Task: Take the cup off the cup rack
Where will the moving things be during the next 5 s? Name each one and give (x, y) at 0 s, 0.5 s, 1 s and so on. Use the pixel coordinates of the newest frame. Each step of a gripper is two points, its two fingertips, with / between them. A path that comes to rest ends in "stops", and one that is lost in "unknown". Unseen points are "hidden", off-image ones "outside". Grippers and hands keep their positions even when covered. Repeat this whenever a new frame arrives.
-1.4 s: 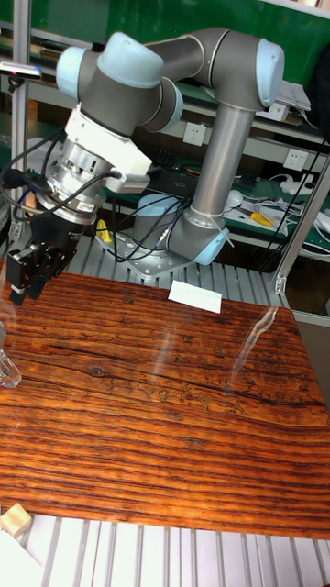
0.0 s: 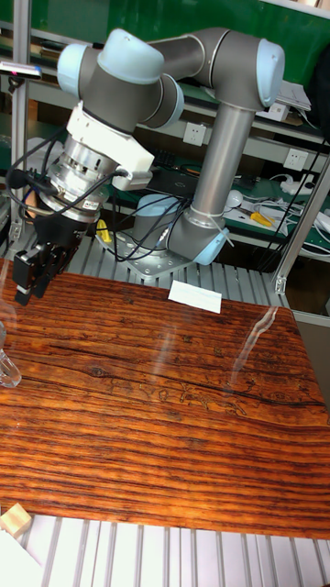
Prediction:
black two-finger gripper: (21, 303)/(37, 296) (20, 307)/(37, 300) (19, 312)/(36, 305) (18, 329)/(35, 319) (15, 353)/(33, 341) (13, 377)/(31, 362) (11, 388)/(29, 372) (11, 390)/(29, 372) (10, 390)/(29, 370) (6, 389)/(25, 369) (3, 387)/(20, 368)

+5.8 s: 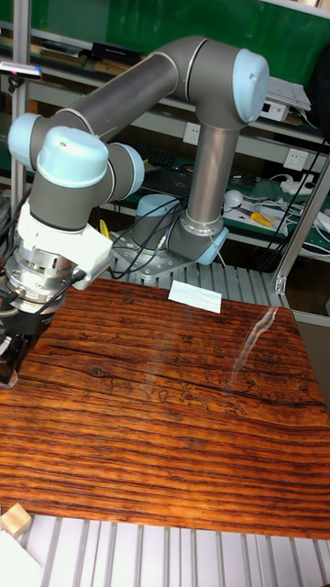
clear plastic cup with handle: (2, 360) (3, 350) (4, 338) (5, 327) (7, 316) (9, 303) (14, 296) (24, 290) (34, 285) (56, 285) (93, 295)
black two-finger gripper: (4, 381)/(11, 372) (5, 373)/(12, 364) (7, 362)/(14, 354) (9, 352)/(17, 345) (13, 343)/(21, 336) (17, 332)/(26, 325) (25, 325)/(34, 318) (39, 319)/(49, 313) (53, 313)/(65, 308) (74, 312)/(87, 307) (106, 321)/(119, 316)

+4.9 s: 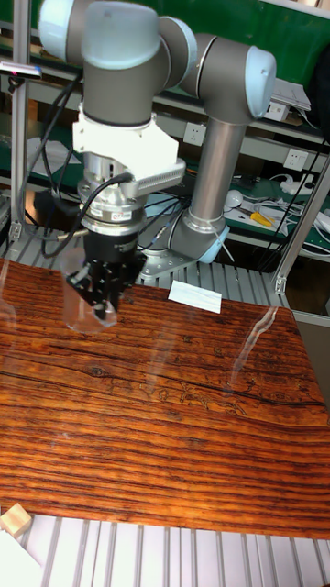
clear plastic cup with handle: (87, 292) (118, 309) (142, 322) (161, 334) (175, 343) (182, 354) (189, 364) (199, 369) (210, 373) (216, 381) (216, 384)
black two-finger gripper: (100, 317)/(113, 313) (129, 334)/(143, 328) (153, 347)/(168, 340) (170, 358)/(184, 351) (183, 367)/(197, 359) (189, 377)/(203, 368) (195, 385)/(209, 377) (204, 390)/(218, 382) (215, 394)/(229, 385) (222, 401)/(236, 392) (224, 403)/(237, 394)

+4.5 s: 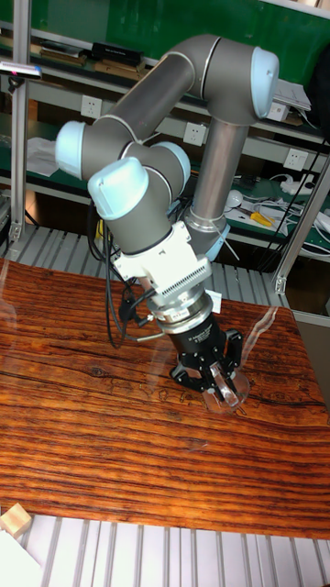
clear plastic cup with handle: (216, 381) (216, 384) (217, 386) (219, 388) (221, 390) (223, 391) (215, 396) (213, 406) (213, 422) (213, 437) (213, 437)
black two-finger gripper: (222, 401)/(236, 392) (224, 403)/(237, 394) (225, 405)/(239, 396) (227, 407)/(241, 397) (231, 407)/(244, 397) (234, 407)/(246, 398) (232, 411)/(246, 398) (216, 414)/(230, 401) (189, 419)/(202, 408) (161, 425)/(175, 414) (126, 422)/(141, 412)

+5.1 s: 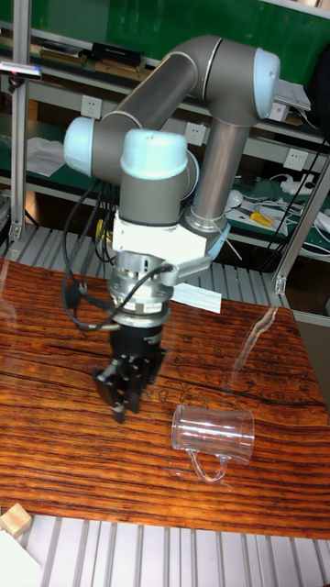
black two-finger gripper: (119, 422)/(134, 412) (104, 407)/(120, 399) (94, 395)/(111, 389) (103, 394)/(119, 390) (93, 399)/(109, 396) (80, 407)/(95, 404) (99, 413)/(111, 411) (108, 420)/(118, 419) (103, 427)/(110, 426) (90, 424)/(96, 423) (76, 421)/(82, 420)

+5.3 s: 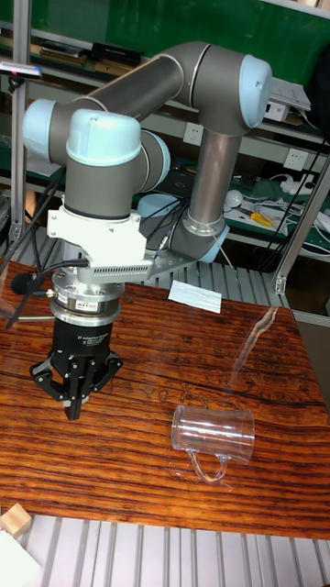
black two-finger gripper: (71, 419)/(76, 418) (68, 417)/(73, 416) (60, 414)/(65, 413) (47, 410)/(52, 409) (38, 407)/(42, 406) (81, 399)/(85, 398) (117, 392)/(121, 392) (122, 391)/(126, 390) (126, 393)/(133, 391) (135, 396)/(147, 393) (168, 395)/(183, 392)

